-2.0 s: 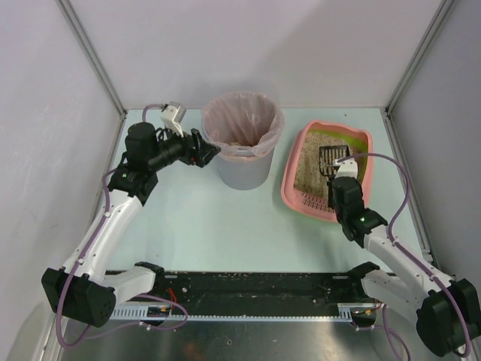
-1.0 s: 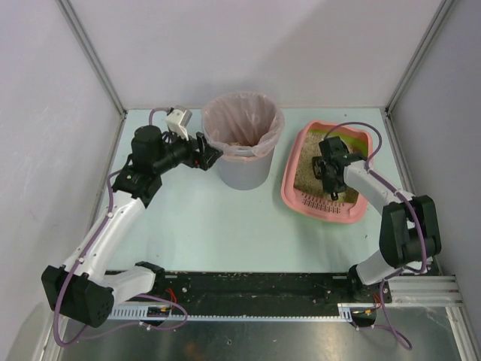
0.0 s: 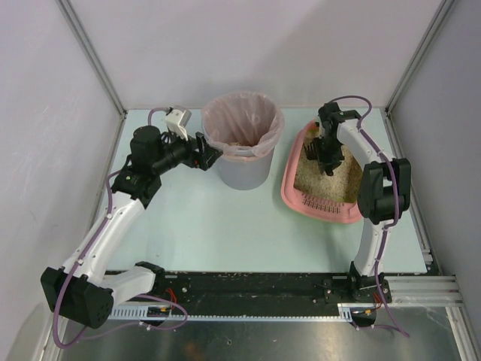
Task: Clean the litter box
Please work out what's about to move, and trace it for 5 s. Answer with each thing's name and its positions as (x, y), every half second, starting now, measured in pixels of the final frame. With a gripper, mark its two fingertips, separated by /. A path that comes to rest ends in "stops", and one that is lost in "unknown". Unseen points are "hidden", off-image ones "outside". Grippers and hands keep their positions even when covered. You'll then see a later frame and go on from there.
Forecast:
black slotted litter scoop: (319, 155) (317, 157) (319, 160) (330, 166) (339, 171) (334, 175) (334, 168) (325, 140) (280, 113) (251, 115) (251, 115)
robot's left gripper: (204, 143)/(222, 151) (204, 143)/(222, 151) (204, 143)/(222, 151) (203, 142)/(222, 150) (199, 140)/(219, 148) (195, 138)/(217, 145) (196, 142)/(217, 149) (196, 142)/(217, 149) (194, 141)/(215, 149) stops
robot's right gripper: (323, 172)/(327, 172) (320, 180)/(325, 180) (320, 176)/(324, 176) (333, 187)/(338, 187) (338, 194)/(343, 194) (334, 197)/(339, 197) (334, 197)/(339, 197) (334, 175)/(339, 175) (287, 130)/(292, 129) (257, 144)/(262, 142) (246, 153)/(250, 152)

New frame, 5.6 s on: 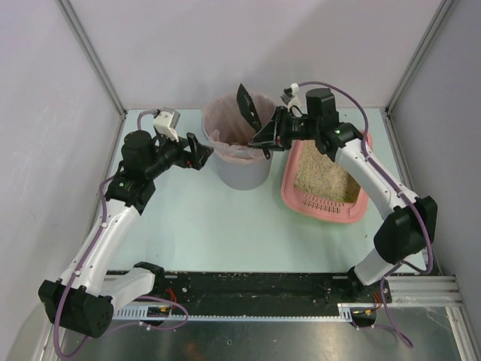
black slotted litter scoop: (251, 115) (249, 110) (248, 105) (251, 110) (256, 115) (279, 109) (300, 126) (321, 143) (339, 158) (330, 161) (325, 164)
robot's left gripper: (191, 141)/(212, 148) (191, 141)/(212, 148) (191, 142)/(212, 148) (191, 142)/(212, 148) (191, 142)/(212, 148) (191, 142)/(212, 148) (191, 142)/(212, 148) (185, 140)/(207, 147) stops
robot's right gripper: (249, 144)/(251, 146) (245, 130)/(245, 134) (244, 124)/(242, 129) (246, 129)/(244, 134) (248, 132)/(245, 136) (271, 128)/(269, 132) (301, 145)/(304, 148) (332, 179)/(337, 182) (332, 181)/(337, 183) (324, 183)/(328, 184) (321, 183)/(328, 185)

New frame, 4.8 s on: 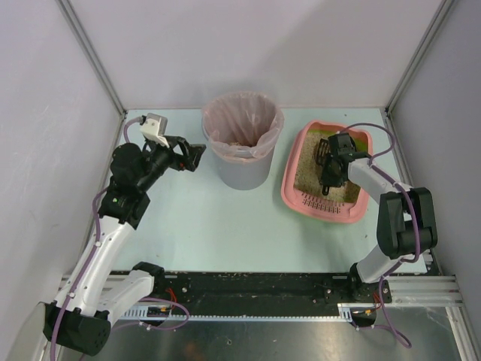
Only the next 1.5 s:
robot's left gripper: (181, 138)/(204, 144) (182, 138)/(204, 145) (172, 137)/(198, 142) (161, 139)/(189, 147)
robot's right gripper: (322, 183)/(327, 184) (319, 181)/(330, 184) (322, 171)/(337, 174) (341, 157)/(358, 160)

